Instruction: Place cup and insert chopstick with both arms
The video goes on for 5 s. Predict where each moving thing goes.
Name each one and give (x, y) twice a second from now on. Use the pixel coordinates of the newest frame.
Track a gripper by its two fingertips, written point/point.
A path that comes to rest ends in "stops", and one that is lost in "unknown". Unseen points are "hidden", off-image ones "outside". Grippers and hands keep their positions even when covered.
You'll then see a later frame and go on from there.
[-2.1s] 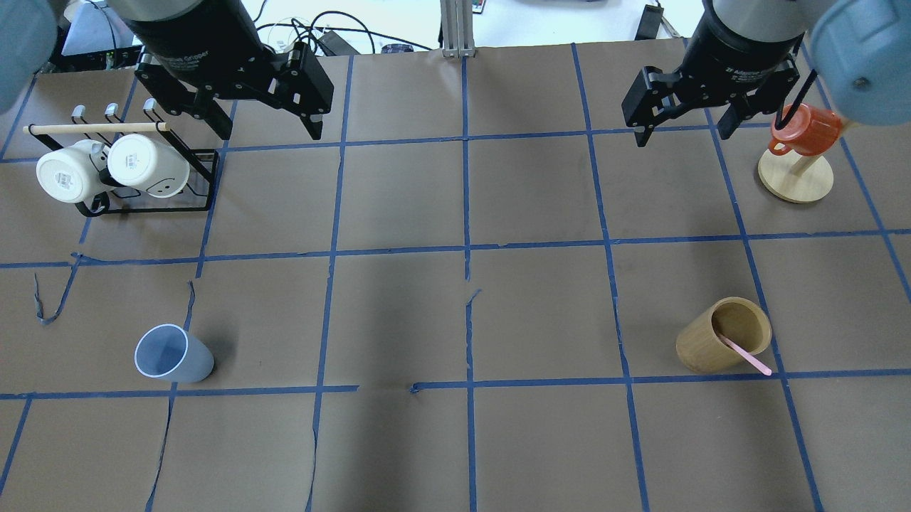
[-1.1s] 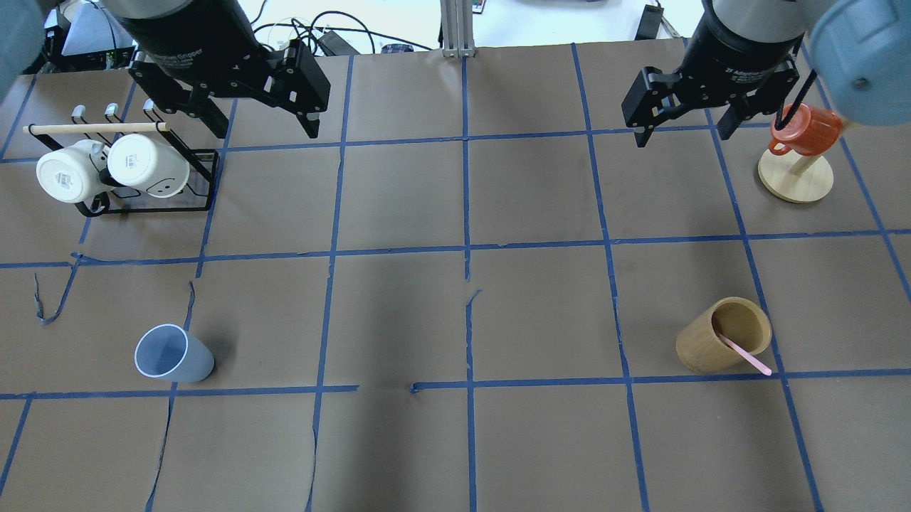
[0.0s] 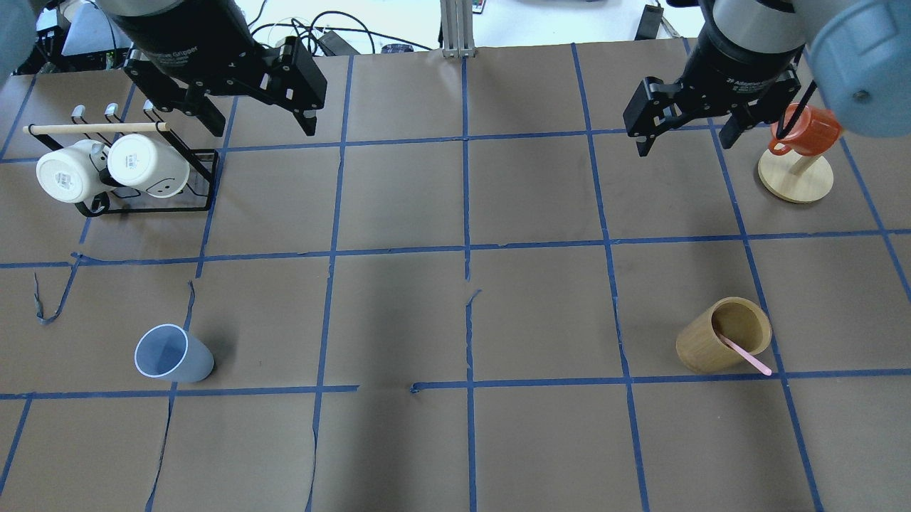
light blue cup: (174, 354) (174, 354) (174, 354) (174, 354) (174, 354) (174, 354) (174, 354) (174, 354) (174, 354) (175, 342) (192, 308)
pink chopstick: (737, 350) (737, 350) (737, 350) (737, 350) (737, 350) (737, 350) (737, 350) (737, 350) (737, 350) (736, 337) (735, 316)
tan bamboo holder: (723, 336) (723, 336) (723, 336) (723, 336) (723, 336) (723, 336) (723, 336) (723, 336) (723, 336) (726, 326) (722, 313)
robot's left gripper: (225, 129)/(309, 127) (224, 129)/(309, 127) (224, 131)/(308, 129) (224, 139)/(307, 138) (224, 189)/(298, 193) (197, 257)/(261, 269) (164, 319)/(225, 330) (158, 359)/(213, 364) (185, 362)/(202, 363) (191, 336)/(194, 336) (241, 290)/(244, 289)
robot's right gripper: (644, 148)/(722, 142) (652, 165)/(730, 157) (681, 260)/(759, 258) (699, 317)/(778, 320) (702, 349)/(781, 355) (721, 359)/(798, 361) (732, 366)/(795, 369) (753, 381)/(778, 383) (754, 373)/(765, 374) (752, 357)/(760, 357) (757, 328)/(764, 329)

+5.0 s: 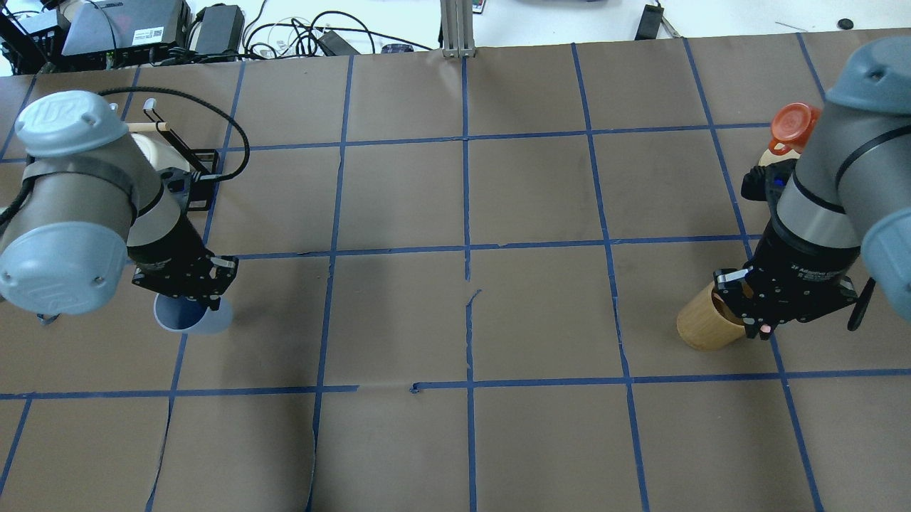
light blue cup: (192, 307) (342, 276) (421, 258) (457, 228) (473, 228) (487, 222) stops
pink chopstick: (735, 316) (763, 307) (779, 286) (762, 263) (760, 250) (757, 246) (747, 238) (692, 217) (595, 197) (511, 205) (483, 215)
robot's left gripper: (243, 289)/(246, 289) (365, 261)/(368, 259) (458, 232)/(461, 230) (480, 203)/(482, 201) (486, 209)/(493, 205) (469, 204)/(508, 179) (440, 170)/(501, 140) (334, 181)/(413, 170) (279, 185)/(356, 186) (220, 160)/(298, 154) (214, 161)/(292, 155)
robot's right gripper: (757, 328)/(765, 329) (780, 332)/(788, 333) (803, 301)/(812, 302) (783, 281)/(792, 283) (781, 271)/(790, 272) (777, 263)/(786, 264) (773, 259)/(781, 260) (703, 232)/(711, 234) (571, 210)/(578, 212) (508, 215)/(515, 217) (479, 216)/(485, 219)

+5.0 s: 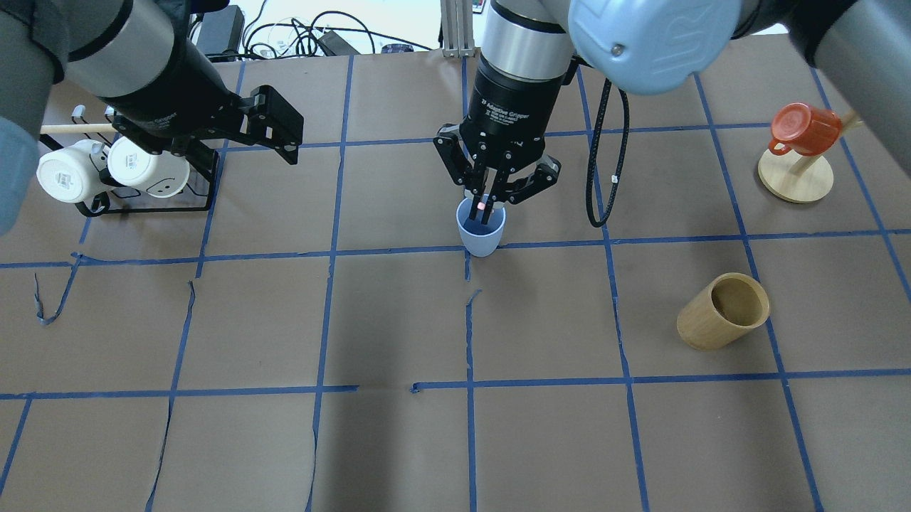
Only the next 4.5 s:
pink chopstick: (483, 215) (476, 213) (474, 225) (474, 231) stops
robot's left gripper: (214, 161)/(292, 155) (210, 162)/(289, 156) (196, 180)/(277, 175) stops
robot's right gripper: (479, 216)/(485, 219) (468, 211)/(474, 214) (463, 229)/(469, 231) (463, 228)/(469, 230) (450, 203)/(502, 218) (525, 135)/(597, 133) (618, 147)/(698, 137) (628, 124)/(709, 109) (633, 116)/(713, 104) (639, 112)/(719, 102)

